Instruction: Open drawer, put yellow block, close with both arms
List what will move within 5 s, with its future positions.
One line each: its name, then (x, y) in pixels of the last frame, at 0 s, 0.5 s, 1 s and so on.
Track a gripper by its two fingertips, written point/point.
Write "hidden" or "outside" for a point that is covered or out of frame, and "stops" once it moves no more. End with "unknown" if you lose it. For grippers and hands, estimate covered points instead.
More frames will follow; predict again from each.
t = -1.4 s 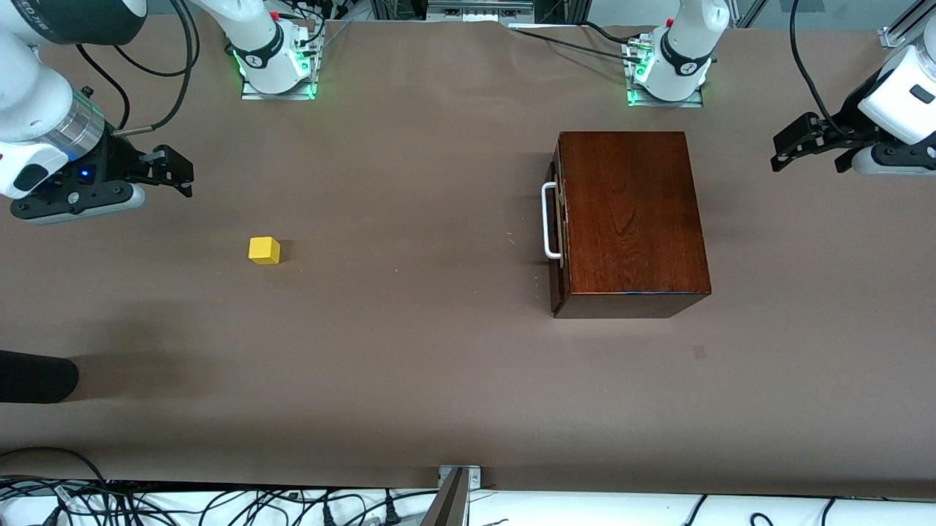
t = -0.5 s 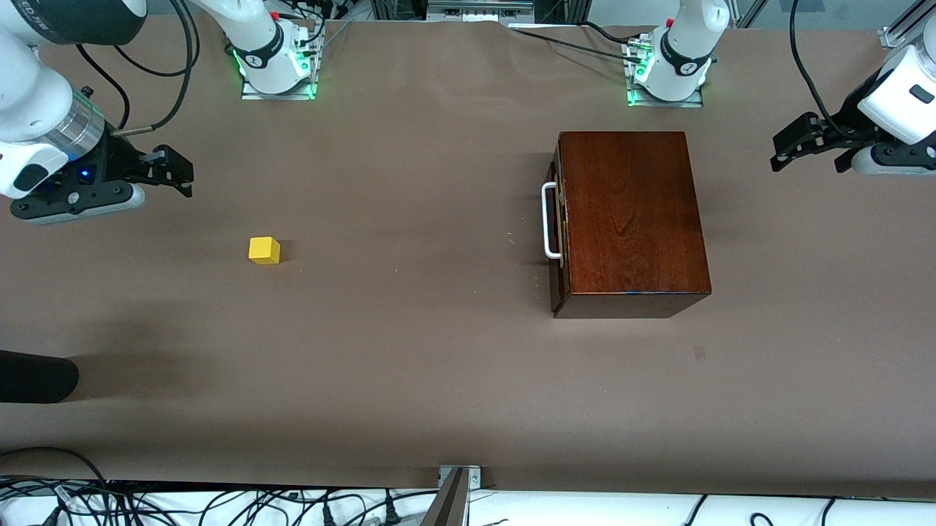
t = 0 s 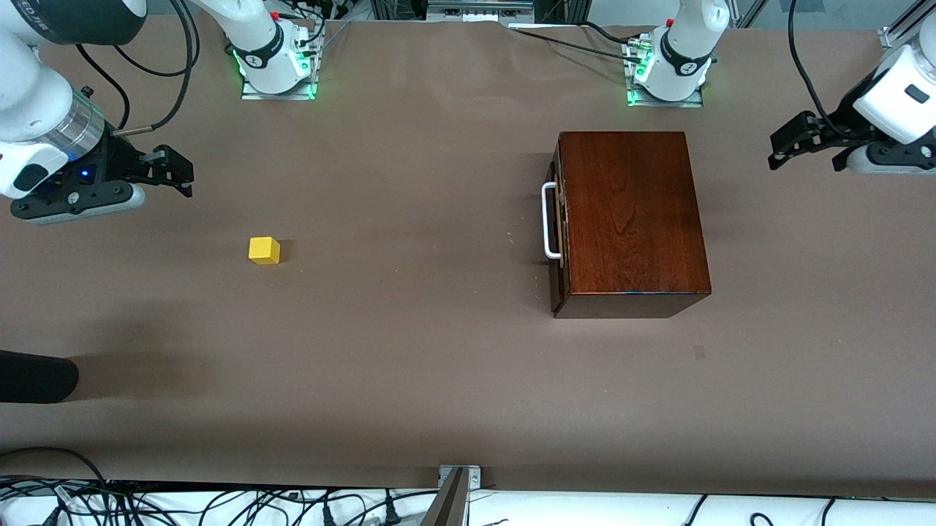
wooden drawer with white handle: (620, 222) (620, 222) (620, 222) (620, 222) (620, 222) (620, 222) (620, 222) (619, 222) (613, 222) (589, 222) (575, 222)
robot's left gripper: (773, 162)/(834, 164) (676, 141)/(731, 151) (578, 167)/(631, 168) (530, 191)/(578, 191) (514, 198)/(558, 198) (514, 212)/(555, 212) (511, 212)/(552, 211) (508, 212)/(548, 210) (500, 213)/(540, 211) (471, 204)/(511, 202) (461, 199)/(501, 197)

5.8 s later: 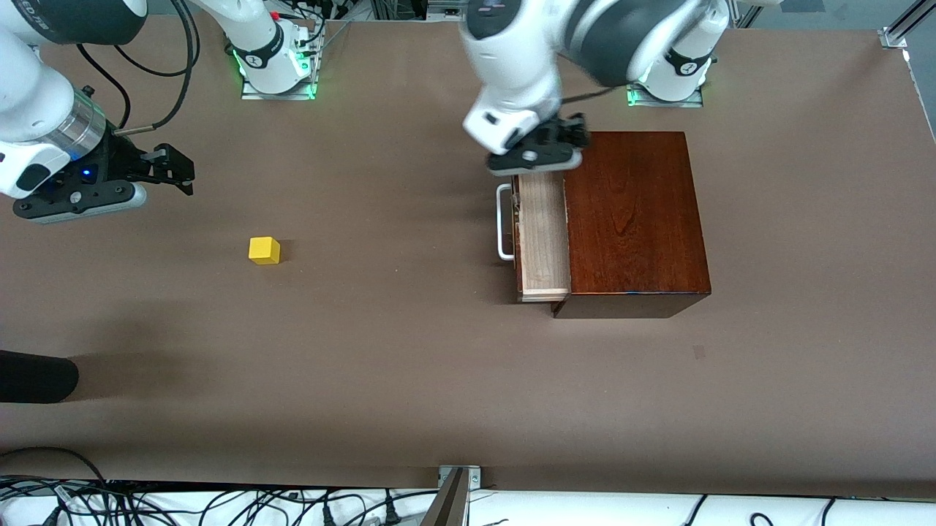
yellow block: (265, 250) (265, 250) (265, 250) (265, 250) (265, 250) (265, 250) (265, 250) (264, 251) (263, 251) (265, 255) (292, 246)
robot's left gripper: (522, 159)/(572, 153) (640, 171)/(699, 174) (740, 163)/(804, 172) (787, 172)/(852, 175) (777, 172)/(841, 175) stops
robot's right gripper: (128, 201)/(188, 191) (129, 201)/(189, 191) (147, 216)/(204, 205) (171, 231)/(223, 221) (195, 253)/(240, 246) (222, 253)/(261, 250) (233, 247)/(270, 245) (239, 250)/(275, 249) (252, 250)/(276, 249) (258, 252)/(280, 251) (269, 253)/(294, 247)

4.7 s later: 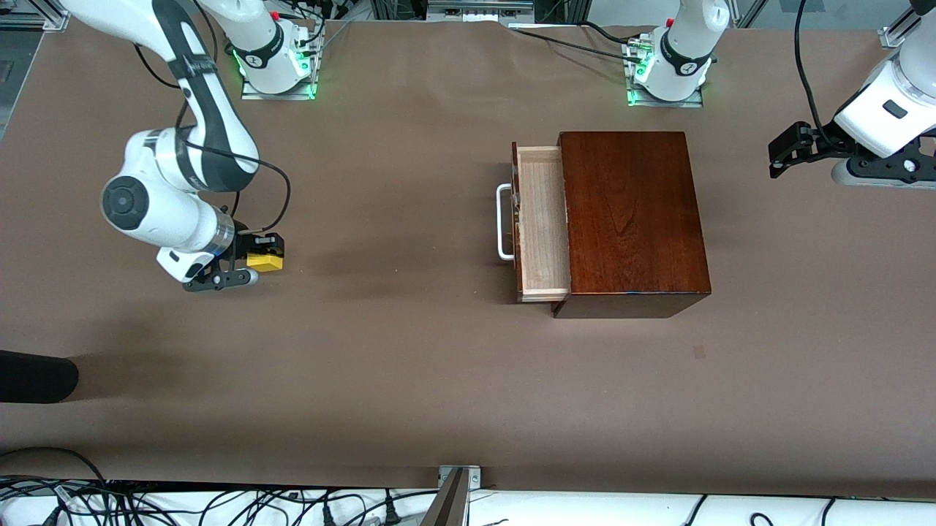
yellow block: (265, 257) (313, 238) (403, 208) (493, 179) (540, 170) (540, 183) (539, 195) (535, 201) stops
robot's left gripper: (776, 171)/(840, 174) (776, 170)/(840, 174) (775, 170)/(839, 173) (774, 170)/(837, 173) (773, 170)/(836, 173) (773, 169)/(836, 173) (772, 169)/(836, 173) (771, 169)/(835, 173) (771, 169)/(835, 173) (771, 169)/(834, 173) (754, 148)/(817, 154)
robot's right gripper: (257, 256)/(280, 253) (299, 242)/(324, 233) (394, 209)/(416, 191) (501, 192)/(513, 171) (533, 179)/(539, 159) (540, 196)/(540, 176) (538, 206)/(534, 186) (533, 212)/(528, 193) (528, 222)/(523, 191) (538, 208)/(532, 173) (456, 249)/(473, 204)

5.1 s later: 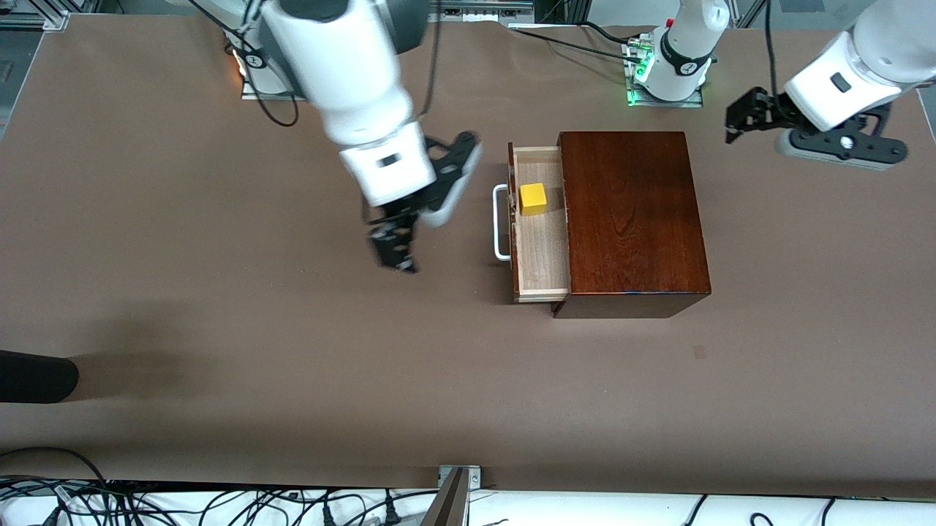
wooden drawer with white handle: (570, 222) (570, 222) (570, 222) (570, 222) (570, 222) (576, 222) (601, 222) (610, 222) (611, 222) stops
robot's left gripper: (730, 135)/(790, 146) (628, 113)/(676, 137) (567, 119)/(607, 149) (521, 145)/(546, 188) (477, 172)/(482, 214) (487, 198)/(483, 236) (520, 203)/(515, 242) (541, 200)/(537, 241) (546, 196)/(548, 236) (558, 198)/(561, 238) (556, 196)/(560, 237)
robot's right gripper: (410, 271)/(436, 224) (247, 277)/(295, 234) (148, 236)/(201, 201) (119, 203)/(173, 175) (111, 178)/(172, 156) (113, 177)/(174, 158) (109, 177)/(170, 159) stops

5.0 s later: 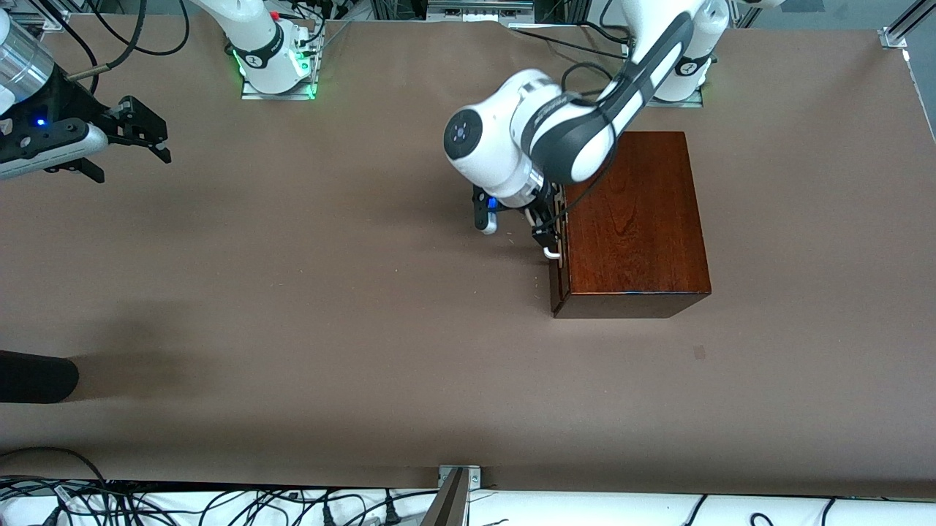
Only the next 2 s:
robot's left gripper: (556, 196)/(560, 237) (578, 143)/(600, 188) (682, 167)/(733, 199) (792, 185)/(858, 200) (803, 168)/(866, 174)

